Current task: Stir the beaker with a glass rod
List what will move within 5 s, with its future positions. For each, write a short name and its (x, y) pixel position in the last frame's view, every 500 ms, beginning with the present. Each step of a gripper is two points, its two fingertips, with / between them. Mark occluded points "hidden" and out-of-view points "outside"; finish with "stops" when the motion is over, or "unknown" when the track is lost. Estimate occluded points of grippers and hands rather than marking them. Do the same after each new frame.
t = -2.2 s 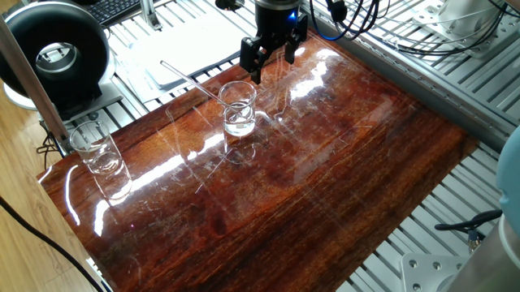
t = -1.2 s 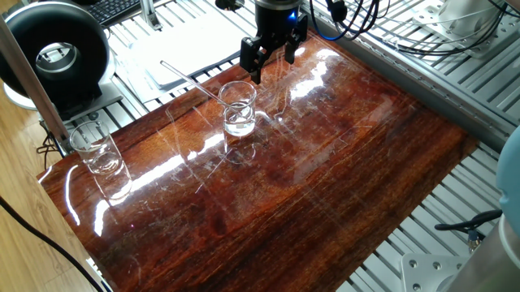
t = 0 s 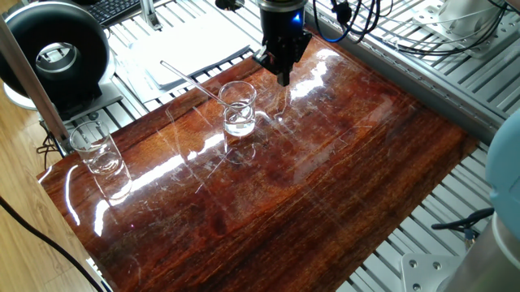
gripper: (284, 84)/(284, 83) (277, 79)/(278, 79) (269, 70)/(270, 69) (240, 62)/(240, 62) (230, 55)/(230, 55) (228, 60)/(228, 60) (217, 72)/(217, 71) (220, 66)/(220, 66) (226, 63)/(226, 63) (236, 64)/(236, 64) (227, 73)/(223, 60)

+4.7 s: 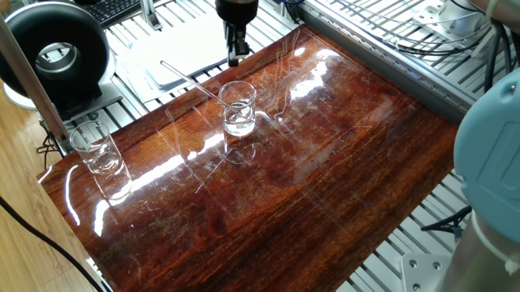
gripper: (234, 69)/(232, 60) (222, 76)/(218, 63) (208, 85)/(204, 73) (200, 90)/(196, 78) (195, 92)/(192, 79) (192, 91)/(190, 80) (191, 90)/(189, 79) (191, 88)/(189, 79) (192, 87)/(190, 78) (195, 82)/(194, 77) (197, 80)/(196, 75)

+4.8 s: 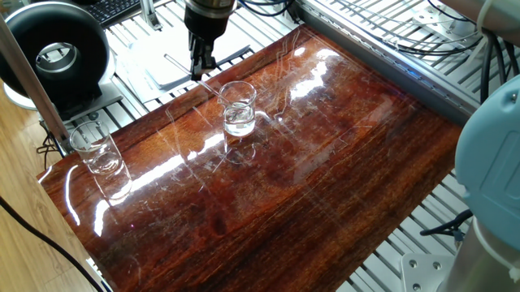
glass stirring rod: (206, 86) (205, 86) (204, 87) (204, 86) (204, 87) (202, 87) (202, 85) (204, 80) (202, 76) (199, 73) (205, 71)
gripper: (197, 80)/(195, 75) (197, 80)/(196, 75) (195, 82)/(194, 76) (194, 83)/(193, 76) (192, 84)/(191, 77) (189, 84)/(187, 77) (187, 79)/(187, 79) (189, 74)/(189, 74) (185, 65)/(185, 65) (180, 56)/(180, 56) (189, 55)/(189, 55)

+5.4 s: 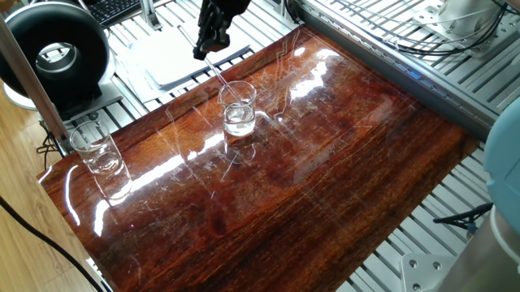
glass stirring rod: (213, 71) (208, 72) (209, 72) (211, 72) (203, 71) (205, 72) (209, 73) (203, 75) (209, 78) (211, 76) (206, 77)
gripper: (199, 57)/(198, 57) (191, 57)/(191, 57) (192, 60)/(192, 60) (197, 58)/(197, 58) (186, 57)/(186, 57) (191, 60)/(191, 60) (196, 59)/(196, 59) (187, 63)/(187, 63) (193, 66)/(193, 65) (196, 63)/(196, 63) (188, 65)/(188, 64)

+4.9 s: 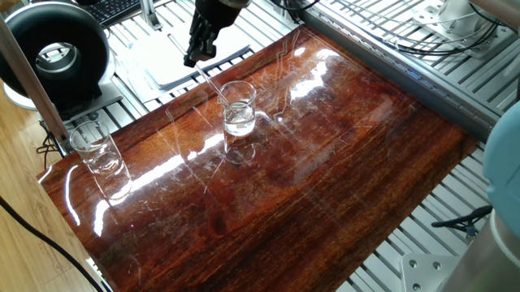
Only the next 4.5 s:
glass stirring rod: (206, 77) (208, 79) (215, 78) (214, 80) (211, 82) (209, 83) (205, 86) (204, 88) stops
gripper: (188, 64)/(188, 64) (195, 67)/(195, 66) (201, 66)/(201, 66) (199, 70)/(199, 69) (197, 76)/(197, 70) (193, 76)/(193, 70) (190, 80)/(190, 71) (188, 83)/(188, 73) (196, 85)/(196, 73) (237, 76)/(237, 75)

